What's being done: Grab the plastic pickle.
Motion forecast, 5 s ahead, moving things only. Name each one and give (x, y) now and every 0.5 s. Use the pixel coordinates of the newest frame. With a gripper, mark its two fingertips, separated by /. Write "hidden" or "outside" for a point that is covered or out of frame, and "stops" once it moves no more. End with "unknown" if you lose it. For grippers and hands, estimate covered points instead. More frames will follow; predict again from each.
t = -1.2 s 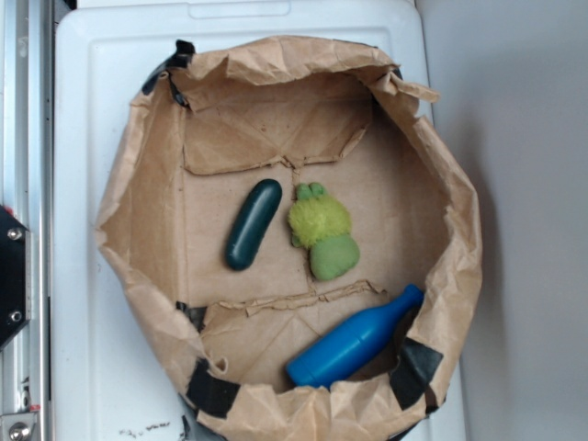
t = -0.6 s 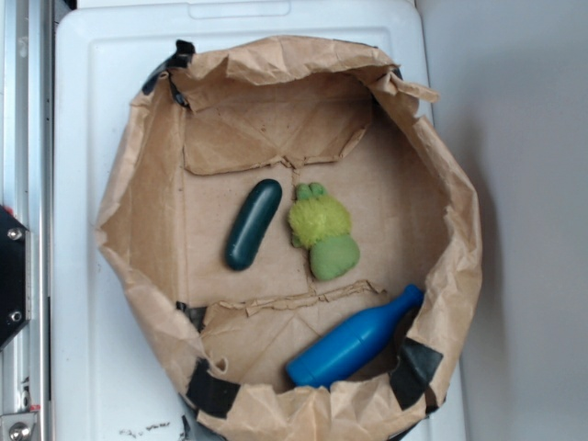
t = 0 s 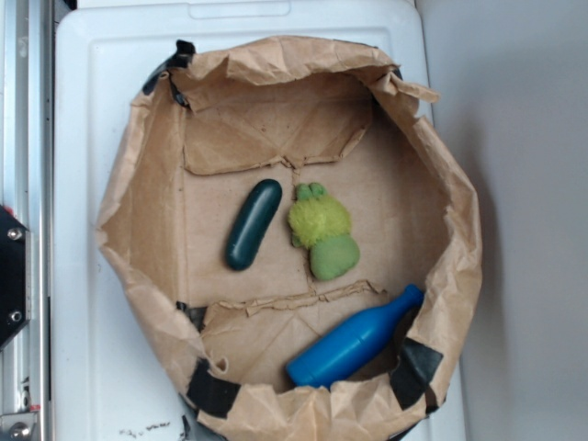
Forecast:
black robot gripper: outside (220, 224)/(209, 383) (241, 198)/(237, 346) (262, 171)/(264, 309) (300, 171)/(299, 283) (337, 168)/(334, 261) (337, 178)/(336, 252) (334, 186)/(336, 253) (331, 188)/(334, 259) (311, 191)/(311, 275) (282, 198)/(280, 296)

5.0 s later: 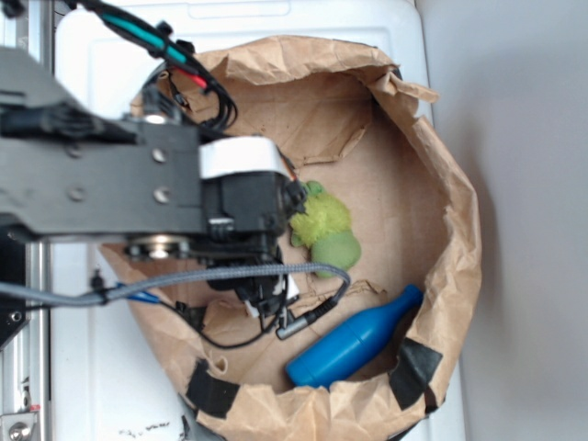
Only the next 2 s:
green plush toy: (324, 230) (324, 230) (336, 227) (362, 221) (370, 219)
black robot gripper: (282, 198)/(280, 296) (271, 208)/(267, 299) (293, 211)/(292, 293) (314, 212)/(311, 285) (296, 212)/(288, 287)

